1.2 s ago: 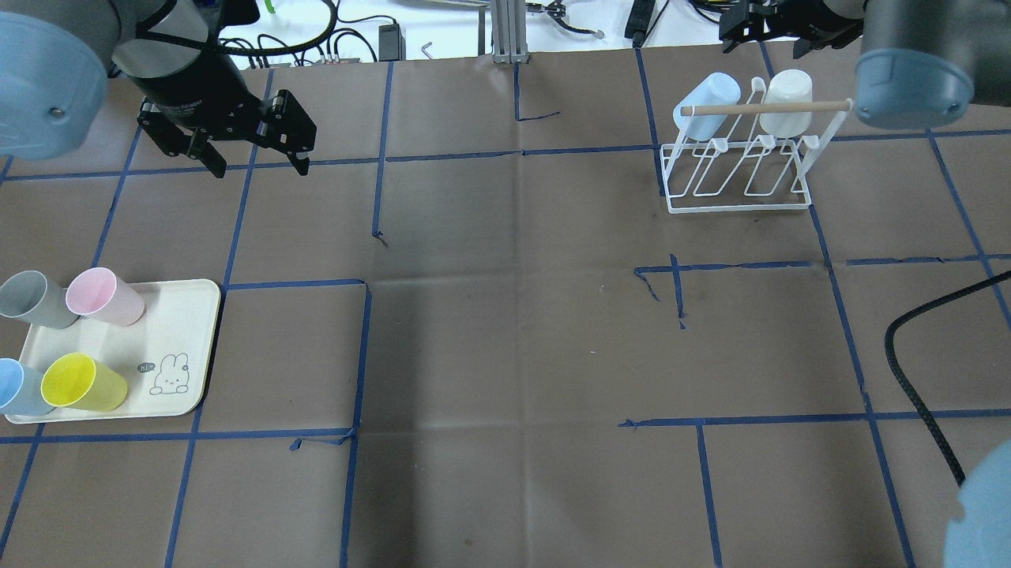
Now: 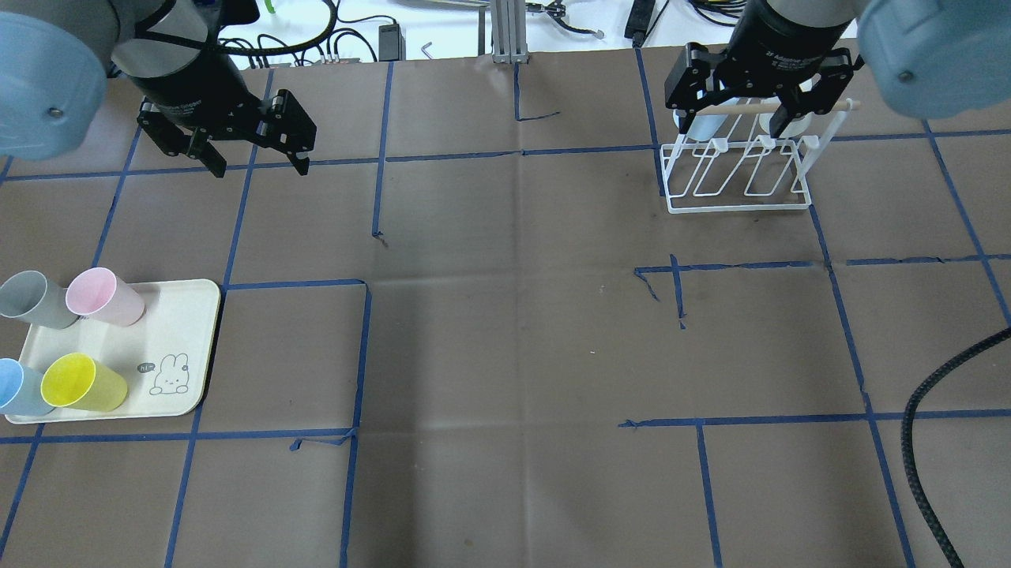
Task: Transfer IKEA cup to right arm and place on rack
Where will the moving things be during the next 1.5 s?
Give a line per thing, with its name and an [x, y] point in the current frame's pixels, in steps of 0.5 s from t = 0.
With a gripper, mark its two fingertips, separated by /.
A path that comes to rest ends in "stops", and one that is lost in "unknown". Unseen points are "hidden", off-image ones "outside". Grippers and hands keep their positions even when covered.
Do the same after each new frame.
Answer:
robot's right gripper: [679, 139]/[762, 144] [674, 177]/[757, 181] stops

